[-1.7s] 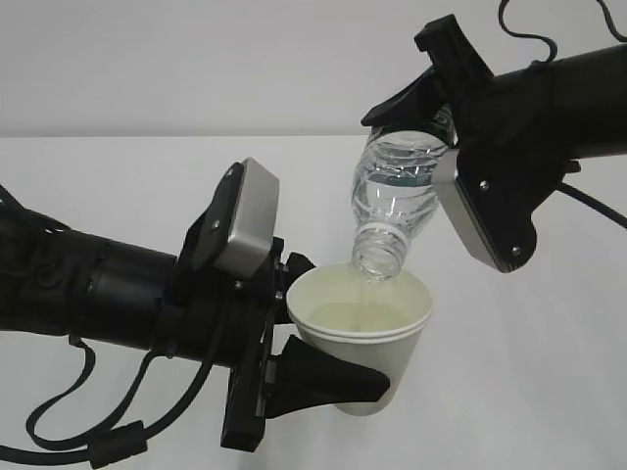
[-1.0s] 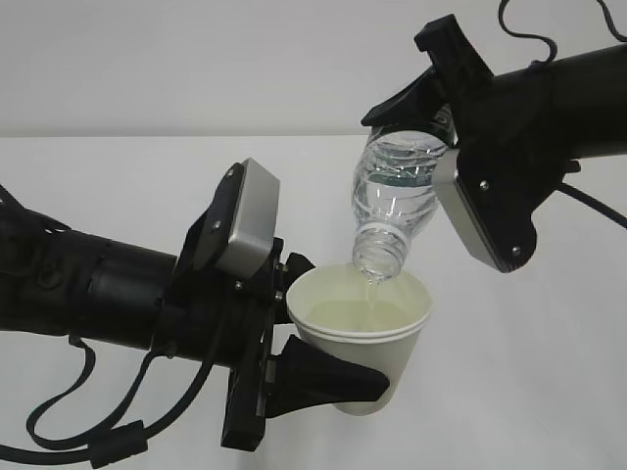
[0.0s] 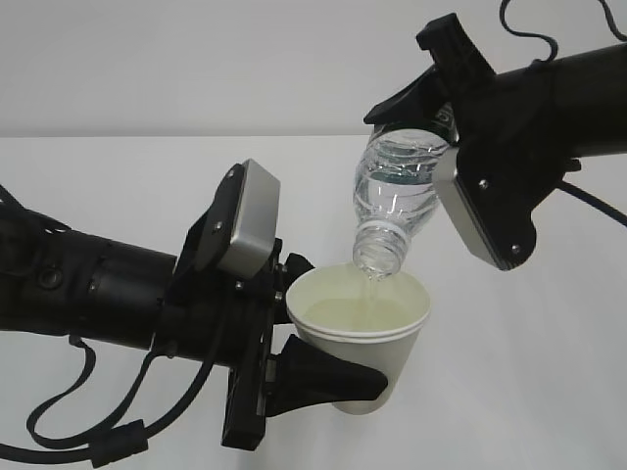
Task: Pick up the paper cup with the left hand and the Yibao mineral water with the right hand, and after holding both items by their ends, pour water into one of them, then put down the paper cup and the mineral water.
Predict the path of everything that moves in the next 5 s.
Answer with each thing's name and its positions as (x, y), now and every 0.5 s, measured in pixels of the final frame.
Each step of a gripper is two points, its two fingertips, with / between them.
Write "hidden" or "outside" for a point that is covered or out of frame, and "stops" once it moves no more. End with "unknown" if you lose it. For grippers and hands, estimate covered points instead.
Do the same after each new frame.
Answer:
clear water bottle with green label: (402, 180) (402, 180) (402, 180) (402, 179) (400, 176) (393, 175) (385, 165) (376, 142) (370, 109) (371, 70) (379, 58)
robot's right gripper: (400, 161)/(375, 119) (400, 161)/(376, 119) (400, 160)/(376, 118) (400, 159)/(376, 117) (398, 161)/(375, 117) (392, 167)/(371, 120) (387, 171)/(371, 120) (380, 163)/(371, 109) (371, 149)/(372, 94) (365, 130)/(374, 76) (363, 121)/(380, 71)

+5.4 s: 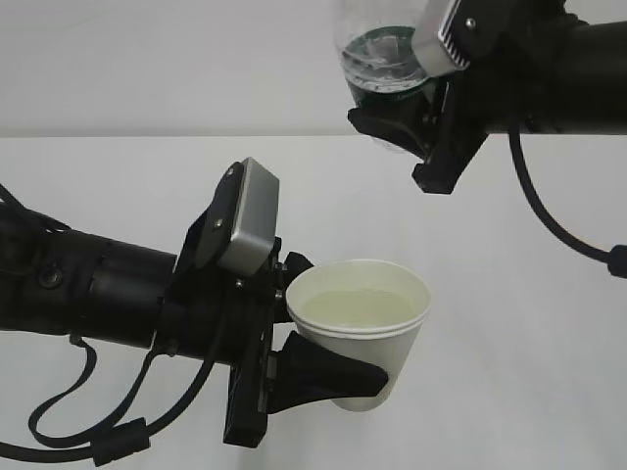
white paper cup: (359, 330) (359, 330) (359, 326) (360, 319) (360, 316) (360, 316) (360, 315) (360, 313) (360, 309) stops
clear water bottle with green label: (386, 49) (398, 45) (406, 44) (419, 45) (441, 47) (481, 60) (513, 74) (531, 88) (550, 103) (570, 119) (602, 128)
robot's left gripper: (374, 327)/(381, 379) (374, 327)/(381, 379) (375, 325)/(381, 376) (375, 317)/(384, 367) (375, 315)/(384, 364) (375, 315)/(384, 363) (375, 313)/(384, 362) (375, 313)/(384, 361) (375, 308)/(385, 355) stops
robot's right gripper: (362, 118)/(383, 72) (368, 114)/(394, 75) (366, 111)/(395, 78) (386, 108)/(417, 78) (401, 105)/(436, 78) (444, 90)/(480, 70) (468, 138)/(503, 121) (475, 150)/(511, 132) (490, 151)/(527, 134) (508, 185)/(547, 171) (551, 170)/(594, 157)

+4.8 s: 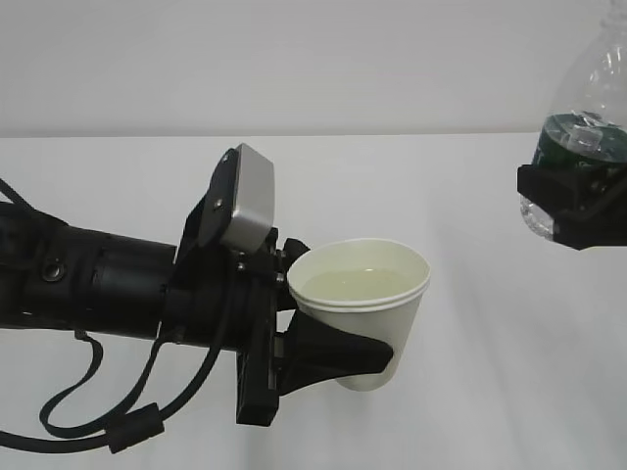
white paper cup: (360, 308) (360, 307) (360, 296) (349, 270) (319, 237) (285, 212) (249, 192) (217, 176) (193, 168) (166, 161) (136, 154)
clear water bottle with green label: (586, 129) (625, 125) stops
robot's left gripper: (376, 308)/(386, 355) (376, 306)/(386, 353) (375, 295)/(387, 339) (361, 269)/(378, 307) (331, 238)/(350, 269) (299, 214)/(319, 240) (262, 192)/(283, 213) (231, 179)/(253, 197) (211, 173)/(233, 190) (184, 166)/(207, 181) (149, 157)/(174, 169)
robot's right gripper: (527, 179)/(568, 164) (573, 168)/(617, 157) (583, 170)/(625, 160) stops

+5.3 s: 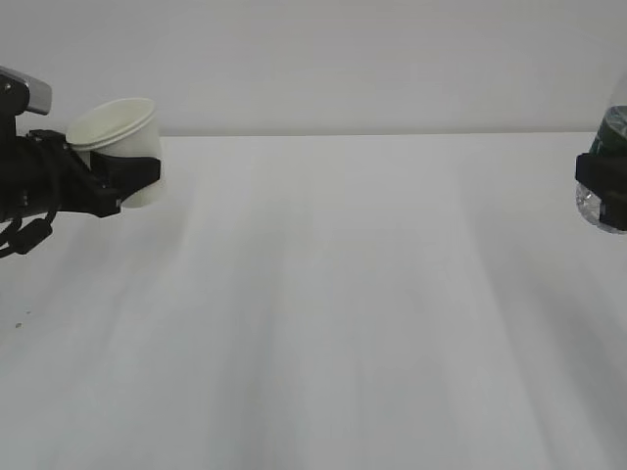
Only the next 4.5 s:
white paper cup: (119, 150) (92, 144) (72, 142) (52, 154) (46, 175) (49, 183) (49, 184) (46, 186) (51, 201) (53, 211)
robot's left gripper: (134, 153)/(159, 165) (106, 148)/(132, 157) (84, 145)/(111, 154) (66, 166)/(93, 173) (62, 178)/(89, 185) (66, 186)/(92, 193) (66, 185)/(93, 194) (62, 189)/(89, 198) (64, 200)/(91, 208) (68, 212)/(95, 219)
robot's right gripper: (583, 169)/(624, 158) (583, 169)/(624, 158) (581, 171)/(622, 160) (580, 172)/(621, 160) (580, 172)/(621, 160) (579, 182)/(619, 170) (576, 178)/(616, 167) stops

